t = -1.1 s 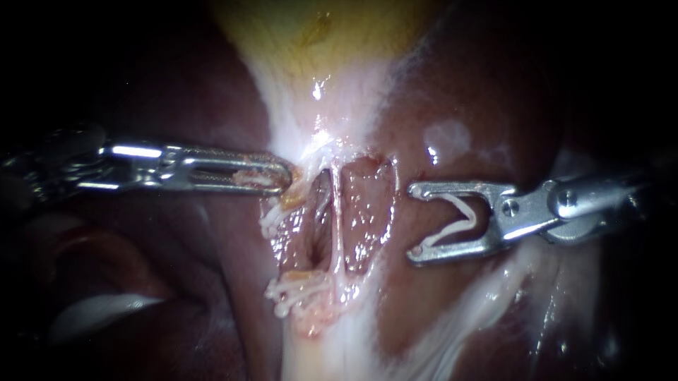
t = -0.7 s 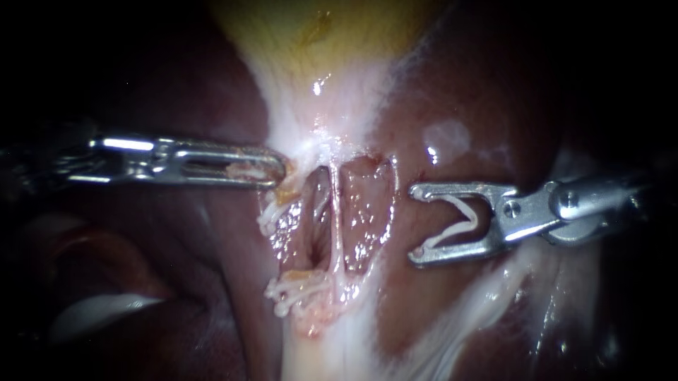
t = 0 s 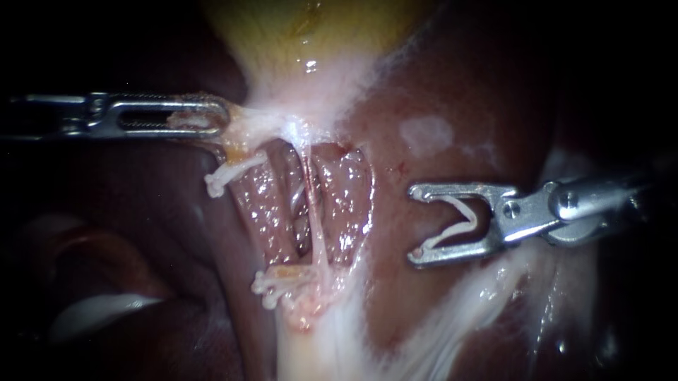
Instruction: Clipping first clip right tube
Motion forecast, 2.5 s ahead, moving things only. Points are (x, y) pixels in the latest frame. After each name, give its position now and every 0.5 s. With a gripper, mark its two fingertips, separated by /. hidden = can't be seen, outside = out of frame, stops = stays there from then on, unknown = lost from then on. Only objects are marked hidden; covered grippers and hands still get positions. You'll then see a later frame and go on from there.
white surgical clip: (450, 221) (412, 226) (373, 232) (343, 239) (330, 248) (326, 253)
left gripper: (230, 111)/(229, 122) (232, 116)/(231, 127) (235, 121)/(233, 131) (237, 124)/(235, 135) stops
right gripper: (409, 192)/(408, 258) (374, 199)/(372, 261) (339, 206)/(336, 264) (308, 215)/(306, 270) (294, 228)/(292, 282) (290, 241)/(287, 277)

